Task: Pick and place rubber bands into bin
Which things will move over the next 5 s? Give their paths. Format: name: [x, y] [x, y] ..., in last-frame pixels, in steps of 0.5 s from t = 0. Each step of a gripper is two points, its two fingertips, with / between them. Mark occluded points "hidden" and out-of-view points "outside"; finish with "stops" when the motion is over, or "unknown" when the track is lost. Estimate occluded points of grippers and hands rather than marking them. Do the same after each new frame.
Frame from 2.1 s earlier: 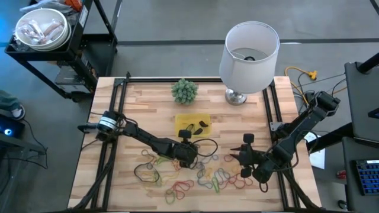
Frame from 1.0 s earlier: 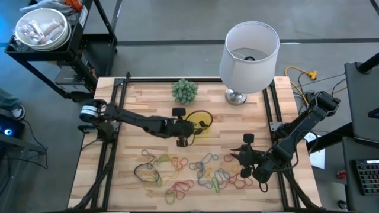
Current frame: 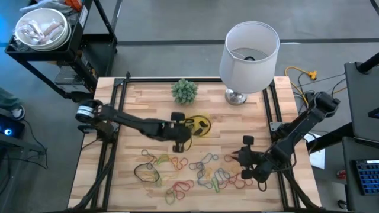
small red rubber band: [229, 158] [229, 158] [229, 158] [228, 158] [228, 158] [227, 157] [220, 151] [213, 141] [204, 131] [193, 122] [193, 123]
robot's left gripper: [188, 130]/[188, 134] [177, 148]/[177, 152] [173, 151]/[173, 155] stops
robot's right gripper: [232, 157]/[232, 154] [233, 160]/[234, 157] [234, 160]/[234, 155] [235, 159]/[235, 157] [234, 157]/[234, 157] [229, 154]/[229, 154] [222, 147]/[222, 147] [217, 138]/[217, 138] [203, 125]/[203, 125] [194, 118]/[194, 118] [194, 119]/[194, 119]

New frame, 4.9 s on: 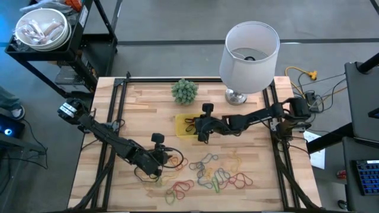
green rubber band: hidden hidden [162, 159] [162, 159] [162, 159] [164, 158] [171, 154] [185, 140] [190, 127] [191, 124] [191, 123]
robot's left gripper: [172, 151]/[172, 155] [172, 151]/[172, 155] [163, 151]/[163, 156] [161, 154]/[161, 158] [162, 154]/[162, 158] [162, 156]/[162, 157] [170, 154]/[170, 154] [182, 135]/[182, 135] [186, 121]/[186, 121] [187, 117]/[187, 117] [187, 117]/[188, 120]
robot's right gripper: [194, 118]/[194, 118] [195, 122]/[195, 119] [199, 143]/[198, 137] [208, 170]/[206, 166] [209, 171]/[208, 168] stops

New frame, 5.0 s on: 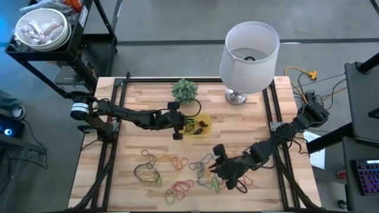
small blue rubber band: [210, 158] [210, 158] [210, 158] [210, 158] [210, 158] [209, 158] [208, 159] [206, 160] [203, 157] [201, 148] [197, 135]
robot's left gripper: [187, 117]/[188, 120] [188, 126]/[188, 130] [182, 138]/[182, 142] [169, 144]/[169, 148] [160, 143]/[161, 147] stops
robot's right gripper: [210, 170]/[209, 168] [219, 165]/[218, 162] [216, 161]/[216, 158] [214, 161]/[215, 155] [212, 161]/[213, 154] [214, 159]/[215, 153] [213, 158]/[213, 154] [211, 157]/[211, 157] [206, 152]/[206, 152] [200, 142]/[200, 142] [197, 123]/[197, 123]

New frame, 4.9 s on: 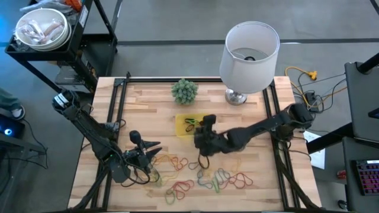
small blue rubber band: [197, 136] [195, 130] [194, 125] stops
large black rubber band: [146, 173] [146, 173] [146, 173] [146, 173] [146, 173] [146, 173] [146, 173] [147, 173] [148, 173] [149, 173] [158, 170]
robot's left gripper: [160, 143]/[161, 147] [160, 143]/[161, 147] [160, 143]/[161, 147] [162, 153]/[162, 158] [159, 168]/[157, 173] [158, 170]/[156, 174] [155, 167]/[154, 171] [156, 166]/[154, 170] [155, 169]/[155, 170] [155, 168]/[155, 168] [164, 164]/[164, 164]
robot's right gripper: [197, 127]/[197, 127] [198, 115]/[198, 115] [196, 125]/[196, 124] [195, 138]/[194, 133] [205, 164]/[203, 160] [211, 172]/[210, 169] stops

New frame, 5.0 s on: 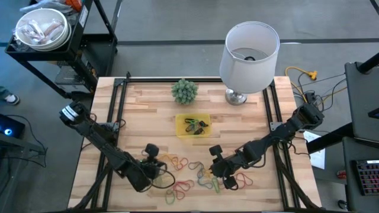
large black rubber band: [158, 170] [176, 151] [194, 126] [195, 126] stops
robot's left gripper: [164, 164]/[164, 164] [173, 144]/[173, 144] [188, 119]/[188, 119] [191, 116]/[191, 116] [190, 118]/[190, 121] [184, 123]/[184, 129] [177, 137]/[176, 142] stops
robot's right gripper: [210, 172]/[209, 170] [210, 172]/[209, 170] [210, 172]/[209, 170] [211, 172]/[210, 169] [211, 172]/[210, 169] [206, 171]/[205, 169] [203, 168]/[202, 164] [203, 171]/[202, 166] stops

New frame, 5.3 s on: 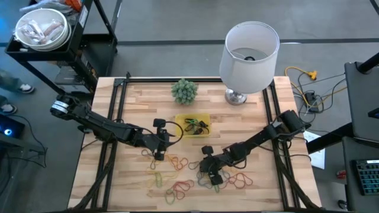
long grey-blue rubber band: [201, 175] [201, 173] [208, 163] [208, 159] stops
robot's right gripper: [202, 170]/[201, 168] [203, 166]/[203, 166] [211, 150]/[211, 150] [216, 156]/[216, 153] [217, 157]/[218, 151] [215, 158]/[215, 153] [215, 156]/[215, 153] [215, 153]/[215, 153] [213, 154]/[213, 154] [216, 154]/[216, 151] [215, 155]/[215, 151]

